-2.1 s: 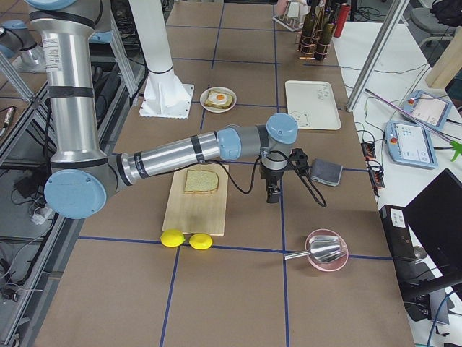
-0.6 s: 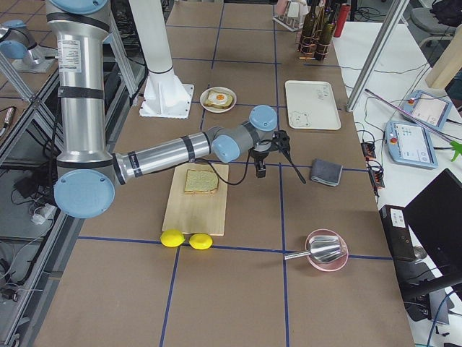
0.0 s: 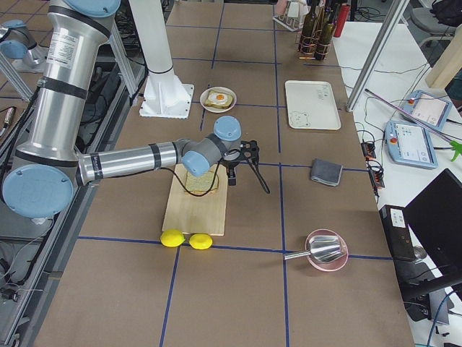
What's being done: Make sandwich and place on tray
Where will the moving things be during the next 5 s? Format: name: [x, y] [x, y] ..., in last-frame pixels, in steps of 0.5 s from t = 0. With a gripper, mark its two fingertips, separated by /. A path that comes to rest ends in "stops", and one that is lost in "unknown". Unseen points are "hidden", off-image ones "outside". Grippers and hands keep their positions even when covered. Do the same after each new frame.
robot's right gripper: [230, 163]/[232, 183] [217, 167]/[217, 186] [211, 175]/[209, 193] [206, 180]/[204, 196] [203, 185]/[203, 191] [203, 185]/[201, 195] [202, 187]/[201, 196] [201, 189]/[201, 192] [203, 183]/[203, 185] [206, 170]/[206, 171] [219, 139]/[219, 140]

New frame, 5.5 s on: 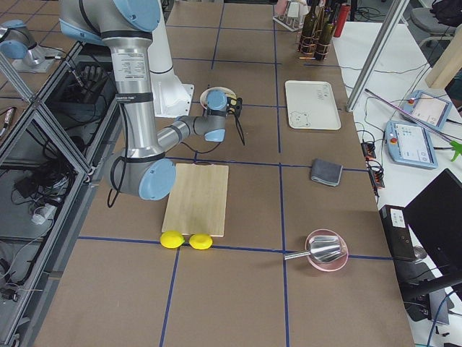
robot's left gripper: outside outside outside outside outside [268, 2]/[263, 5] [258, 22]/[256, 24] [240, 54]/[240, 57] [232, 72]/[232, 77] [225, 80]/[225, 84] [219, 84]/[219, 87]
robot's right gripper: [222, 108]/[222, 109] [219, 96]/[219, 97] [218, 99]/[218, 100] [218, 99]/[218, 102] [222, 91]/[219, 104] [243, 104]/[237, 120] [248, 117]/[243, 135] [249, 121]/[244, 138] stops

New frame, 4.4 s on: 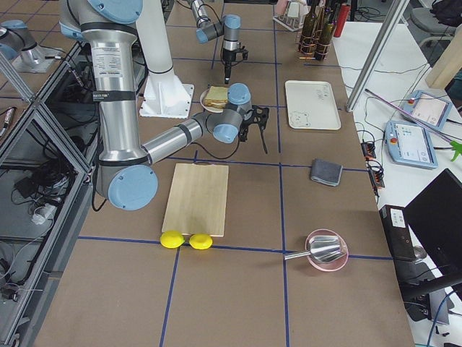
plain bread slice: [218, 96] [218, 96] [218, 96] [219, 95] [221, 94] [229, 92] [255, 89] [282, 85] [295, 88] [305, 93] [312, 97]
white plate with egg toast: [218, 100] [218, 100] [218, 100] [219, 99] [221, 98] [230, 97] [255, 94] [281, 91] [294, 94] [305, 99] [312, 103]
robot's left gripper: [226, 79]/[226, 83] [220, 84]/[220, 87] [218, 86]/[218, 89] [216, 89]/[216, 90] [216, 89]/[216, 89] [224, 86]/[224, 86] [245, 77]/[245, 77] [271, 79]/[271, 79] [289, 84]/[289, 84] [296, 89]/[296, 89] [296, 93]/[297, 93]

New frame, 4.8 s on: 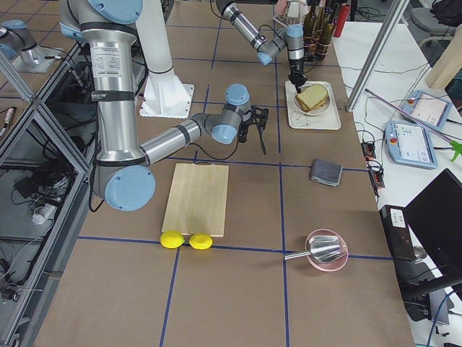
robot's left gripper: [297, 92]/[298, 92] [294, 94]/[297, 95] [285, 82]/[290, 83] [269, 54]/[270, 54] [271, 22]/[270, 24] outside outside outside stops
robot's right gripper: [249, 123]/[245, 140] [249, 122]/[245, 140] [252, 122]/[247, 140] [267, 142]/[263, 161] [270, 167]/[272, 189] [272, 175]/[274, 198] [268, 182]/[272, 205] [265, 187]/[268, 210] [260, 192]/[262, 215] [258, 193]/[260, 216] [257, 195]/[259, 218]

